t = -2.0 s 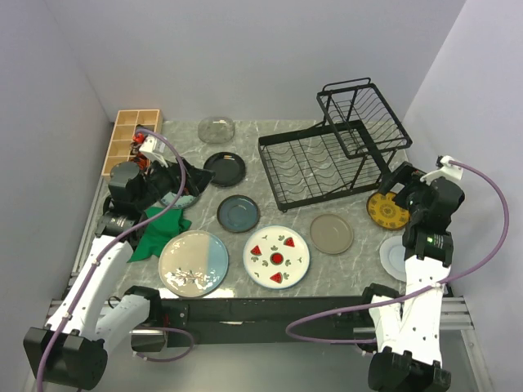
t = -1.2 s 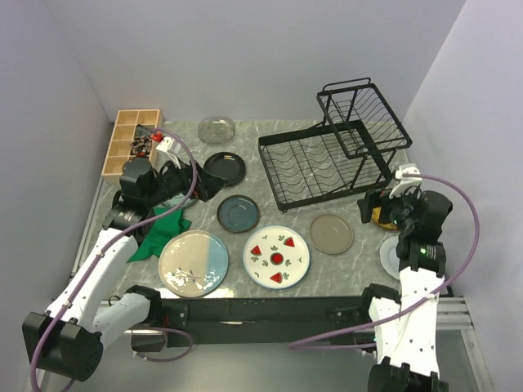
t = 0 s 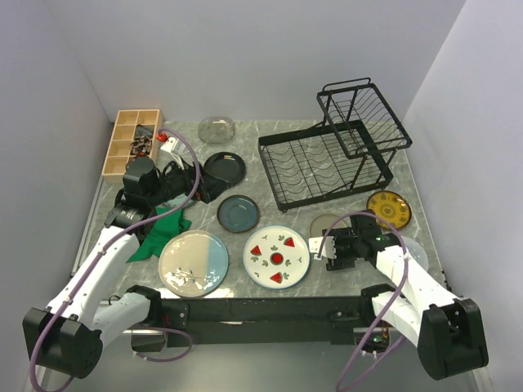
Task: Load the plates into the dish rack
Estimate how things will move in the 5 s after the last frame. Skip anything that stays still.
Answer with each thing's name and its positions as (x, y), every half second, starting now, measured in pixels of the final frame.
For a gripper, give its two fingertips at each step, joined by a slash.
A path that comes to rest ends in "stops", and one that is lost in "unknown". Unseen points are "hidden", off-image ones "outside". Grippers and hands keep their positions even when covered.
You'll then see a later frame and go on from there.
small taupe plate: (331, 234) (332, 235) (333, 236) (333, 237) (328, 234) (323, 232) (313, 222) (284, 173) (305, 112) (312, 92) (311, 98)
robot's left gripper: (214, 175)/(231, 183) (215, 176)/(232, 184) (228, 184)/(242, 190) (279, 232)/(296, 227) (307, 236)/(324, 230) (315, 231)/(316, 230) (298, 219)/(300, 220) (266, 163)/(268, 165) (298, 102)/(300, 104) (299, 82)/(300, 84) (300, 91)/(302, 93)
robot's right gripper: (334, 260)/(331, 240) (333, 247)/(333, 246) (336, 258)/(336, 258) (337, 260)/(337, 260) (334, 256)/(334, 256) (329, 259)/(329, 254) (326, 256)/(336, 225) (328, 243)/(347, 218) (324, 241)/(339, 215) (334, 225)/(355, 206) (331, 231)/(344, 202)

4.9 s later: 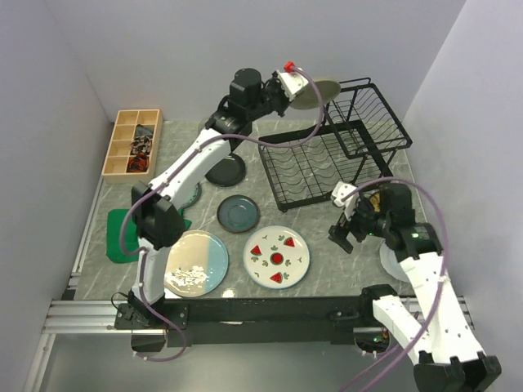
small taupe plate: (313, 93) (298, 132) (290, 170) (288, 186) (290, 188) (318, 161) hidden hidden hidden hidden hidden
robot's left gripper: (302, 88)/(303, 90) (280, 123)/(281, 126) (274, 173)/(274, 175) (273, 175)/(273, 177) (273, 173)/(275, 179) (245, 141)/(265, 168) (230, 133)/(255, 158) stops
robot's right gripper: (329, 236)/(343, 210) (342, 178)/(362, 142) (312, 169)/(325, 142) (288, 187)/(296, 167) (293, 180)/(294, 176) (323, 158)/(325, 153) (356, 85)/(358, 80) (357, 75)/(357, 70) (355, 78)/(354, 74) (353, 83)/(352, 79) (350, 85)/(349, 81)

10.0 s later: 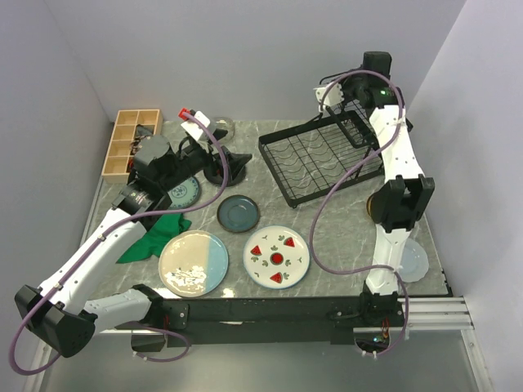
small taupe plate: hidden (350, 102) (349, 152) (342, 180) (335, 208) (321, 225) (295, 223) (269, 221) (251, 218) (248, 213) (247, 212)
robot's left gripper: (227, 132)/(251, 154) (241, 139)/(258, 163) (300, 157)/(310, 192) (316, 206)/(320, 239) (316, 205)/(320, 228) (319, 218)/(319, 221) (290, 223)/(290, 226) (250, 216)/(252, 219) (240, 213)/(242, 216) (237, 209)/(238, 212) (236, 207)/(237, 210)
robot's right gripper: (350, 76)/(349, 72) (366, 74)/(367, 69) (346, 184)/(347, 178) (337, 210)/(337, 205) (334, 219)/(335, 214) (331, 222)/(331, 216) (327, 225)/(335, 191) (330, 210)/(330, 181) (325, 190)/(320, 170) (330, 192)/(327, 182) (331, 193)/(330, 191)

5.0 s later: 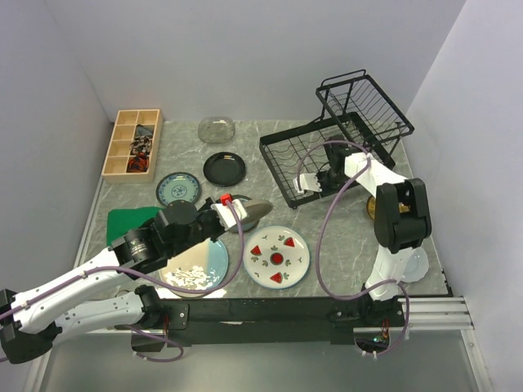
small taupe plate: (247, 212) (253, 199) (261, 181) (276, 154) (315, 95) (332, 91) (337, 89) (332, 102) (330, 121) (329, 139) (328, 146)
black two-tier wire dish rack: (337, 141) (342, 149) (346, 156) (350, 161) stops
robot's left gripper: (236, 207)/(237, 210) (234, 205)/(236, 208) (237, 198)/(239, 201) (265, 143)/(267, 146) (305, 86)/(306, 89) (322, 89)/(324, 91) (326, 83)/(328, 85) (315, 95)/(316, 98) (317, 122)/(318, 125) (315, 133)/(316, 136) (315, 135)/(315, 139)
robot's right gripper: (331, 193)/(330, 191) (336, 212)/(335, 210) (332, 211)/(332, 191) (333, 245)/(333, 219) (330, 257)/(336, 232) (326, 259)/(335, 233) (325, 257)/(335, 231) (357, 194)/(378, 159) (347, 131)/(367, 95) (340, 138)/(347, 121) (334, 139)/(335, 135)

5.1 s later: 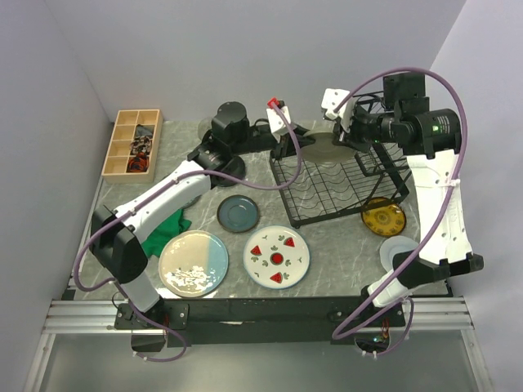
robot's left gripper: (314, 136)/(315, 140) (278, 106)/(296, 141) (226, 162)/(249, 188) (227, 168)/(250, 194) stops
robot's right gripper: (334, 139)/(335, 137) (357, 137)/(359, 132) (381, 86)/(382, 81) (376, 81)/(376, 76) (373, 89)/(372, 85) (367, 93)/(366, 90) (365, 94)/(364, 91) (366, 95)/(365, 91) (365, 94)/(364, 90) (363, 92)/(360, 83) (365, 84)/(362, 70)

